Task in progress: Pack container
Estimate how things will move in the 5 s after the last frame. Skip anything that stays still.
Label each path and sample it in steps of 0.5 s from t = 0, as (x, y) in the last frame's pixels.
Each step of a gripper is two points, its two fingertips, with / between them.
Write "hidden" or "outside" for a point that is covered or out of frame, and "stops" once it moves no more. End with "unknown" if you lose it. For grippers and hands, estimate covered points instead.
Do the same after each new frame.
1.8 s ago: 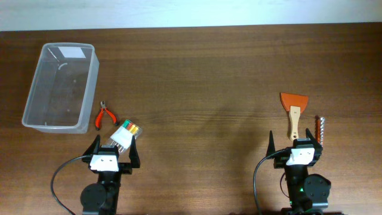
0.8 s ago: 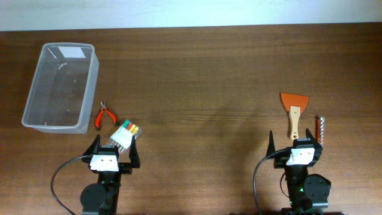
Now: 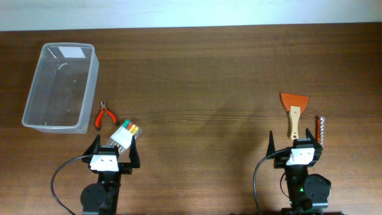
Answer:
robot's left gripper: (100, 136)/(132, 137) (100, 136)/(132, 137) (100, 136)/(132, 137) (100, 136)/(132, 137) (98, 139)/(128, 136) (71, 131)/(104, 117) (45, 131)/(73, 107) (44, 145)/(54, 115) (55, 148)/(63, 123) (55, 144)/(62, 123) (52, 135)/(57, 118)
robot's right gripper: (272, 132)/(305, 129) (272, 132)/(305, 129) (272, 132)/(305, 129) (272, 131)/(304, 130) (272, 129)/(302, 131) (272, 102)/(304, 103) (271, 82)/(303, 81) stops

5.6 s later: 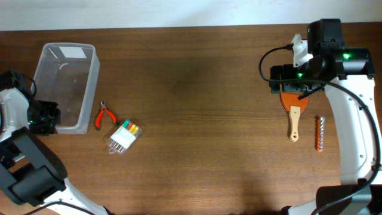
clear plastic container: (63, 88) (65, 87) (67, 79) (96, 65) (143, 87) (189, 110) (198, 119) (198, 122) stops
robot's left gripper: (54, 132)/(57, 124) (56, 128)/(56, 128) (51, 118)/(51, 117) (83, 76)/(84, 75) (142, 89)/(143, 89) (152, 113)/(153, 113) (147, 123)/(158, 123) (141, 110)/(160, 112) (85, 83)/(120, 89) (74, 107)/(105, 101) (70, 124)/(99, 115)
robot's right gripper: (270, 83)/(302, 82) (270, 84)/(302, 82) (270, 84)/(302, 82) (273, 84)/(306, 82) (304, 84)/(339, 91) (309, 84)/(343, 93) stops

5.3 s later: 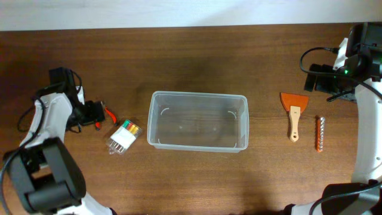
red-handled pliers: (106, 116) (106, 116) (106, 116) (106, 116) (105, 116) (105, 115) (104, 115) (99, 96) (143, 86) (188, 107) (194, 126)
robot's left gripper: (71, 127)/(99, 119) (80, 125)/(107, 122) (81, 119)/(107, 119) (83, 120)/(108, 119) (90, 122)/(101, 122) (94, 122)/(97, 122) (95, 122)/(96, 122) (88, 104)/(90, 103) (132, 79)/(134, 79) (186, 106)/(187, 107) (185, 129)/(186, 131)

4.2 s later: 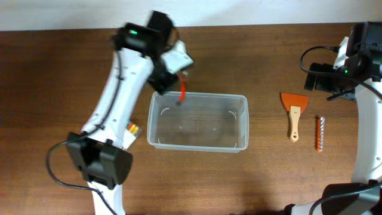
red-handled pliers: (175, 88) (197, 121) (193, 129) stops
robot's left gripper: (166, 87)/(168, 88) (189, 116)/(190, 118) (181, 124)/(188, 136) (153, 84)/(172, 107) (85, 88)/(119, 105) (102, 115)/(126, 129) (111, 124)/(131, 138) (113, 130)/(133, 143) (113, 129)/(133, 142) (112, 129)/(133, 141) (107, 131)/(129, 142)

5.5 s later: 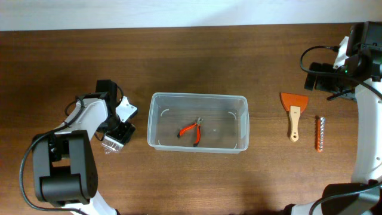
clear pack of colorful screwdrivers: (118, 136) (115, 127) (112, 119) (163, 96) (186, 119) (189, 128) stops
robot's left gripper: (110, 132)/(127, 141) (111, 133)/(126, 140) (107, 123)/(123, 130) (150, 71)/(164, 86) (191, 116)/(196, 132) (187, 116)/(195, 139) (176, 94)/(188, 118) (89, 59)/(124, 74) (65, 69)/(102, 74) (67, 74)/(104, 79) (68, 79)/(105, 84)
robot's right gripper: (308, 82)/(342, 90) (308, 82)/(342, 90) (308, 82)/(342, 90) (308, 82)/(342, 90) (308, 82)/(342, 90) (307, 82)/(341, 90) (305, 83)/(336, 91) (294, 93)/(325, 100) (282, 113)/(311, 119) (277, 119)/(303, 125) (275, 120)/(301, 126)

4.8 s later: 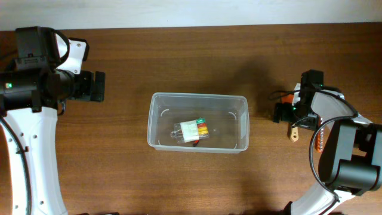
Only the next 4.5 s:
orange scraper with wooden handle: (294, 113) (294, 113) (294, 113) (293, 113) (291, 113) (290, 112) (290, 112) (280, 79) (249, 76) (205, 117)
robot's left gripper: (68, 79)/(105, 84) (68, 79)/(105, 84) (68, 79)/(105, 84) (68, 79)/(105, 84) (68, 79)/(105, 84) (65, 80)/(103, 83) (40, 82)/(80, 80) stops
robot's right gripper: (275, 120)/(301, 126) (278, 120)/(298, 124) (279, 123)/(296, 127) (282, 125)/(293, 128) (283, 126)/(291, 128) (285, 126)/(289, 127) (286, 126)/(289, 127) (291, 98)/(294, 99) (229, 92)/(231, 89) (211, 126)/(212, 123)

